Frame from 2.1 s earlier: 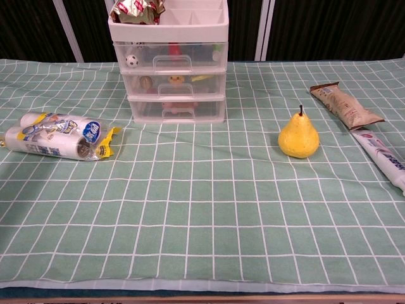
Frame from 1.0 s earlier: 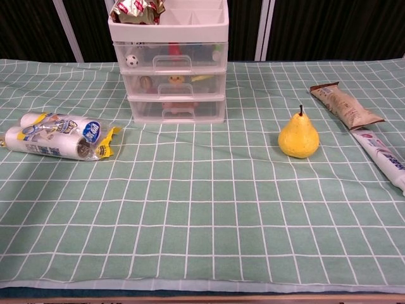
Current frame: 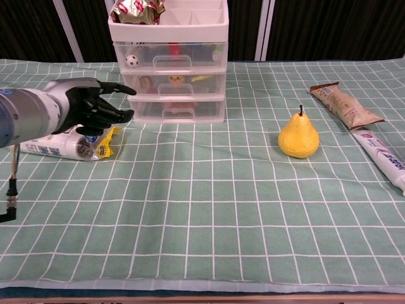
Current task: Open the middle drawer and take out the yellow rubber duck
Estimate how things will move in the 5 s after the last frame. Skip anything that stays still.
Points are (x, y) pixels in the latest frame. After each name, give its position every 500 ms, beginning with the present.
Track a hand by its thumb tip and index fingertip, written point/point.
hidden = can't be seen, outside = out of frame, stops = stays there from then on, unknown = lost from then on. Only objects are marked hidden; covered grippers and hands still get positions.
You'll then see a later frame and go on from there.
clear plastic middle drawer: (176, 79) (176, 79) (176, 79) (176, 79) (179, 78) (181, 79) (182, 81) stops
white plastic drawer cabinet: (172, 60) (172, 60) (172, 60) (172, 60) (176, 59) (178, 60) (180, 61) stops
small metal bell: (146, 82) (146, 82) (146, 82) (146, 82) (149, 82) (149, 86) (151, 89) (152, 91) hidden hidden (152, 91)
black and silver robot hand: (132, 113)/(135, 92) (165, 110)/(161, 96) (188, 108)/(184, 95) (194, 105)/(189, 94) (201, 105)/(195, 96) (202, 108)/(198, 98) (200, 112)/(200, 102) (195, 115)/(199, 105) (182, 108)/(190, 94) (162, 81)/(173, 64) (144, 96)/(154, 81)

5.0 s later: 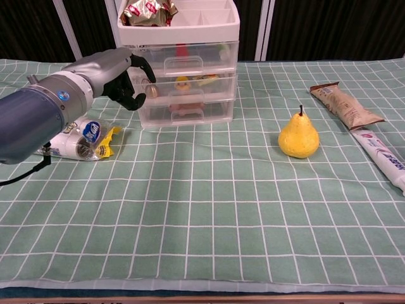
yellow rubber duck: (183, 84) (182, 85) (181, 96) (180, 106) (172, 111) stops
clear plastic middle drawer: (184, 82) (184, 83) (183, 96) (180, 107) (171, 112) stops
small metal bell: (152, 91) (151, 92) (149, 103) (144, 112) (136, 115) stops
yellow wrapped candy: (206, 79) (206, 79) (208, 91) (208, 101) (203, 108) stops
black and silver robot hand: (144, 96)/(154, 81) (140, 100)/(150, 85) (135, 103)/(141, 101) (128, 113)/(134, 112) (117, 118)/(124, 112) (122, 120)/(132, 93) (135, 91)/(150, 66) (145, 98)/(162, 80) (156, 110)/(171, 95) (159, 114)/(173, 100) (163, 114)/(177, 103)

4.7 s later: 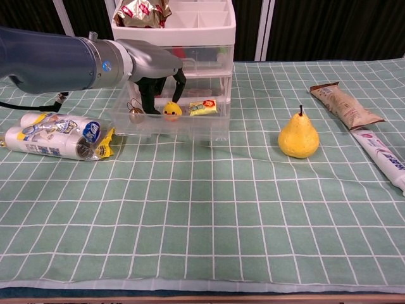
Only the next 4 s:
yellow rubber duck: (172, 111) (172, 111) (171, 112) (175, 97) (178, 82) (134, 121) (103, 157) (95, 183) (90, 193)
black and silver robot hand: (161, 115)/(174, 102) (165, 114)/(178, 103) (165, 114)/(177, 106) (169, 101)/(181, 90) (171, 87)/(183, 73) (124, 127)/(141, 112) (93, 163)/(112, 148) (84, 189)/(106, 169) (77, 201)/(106, 170)

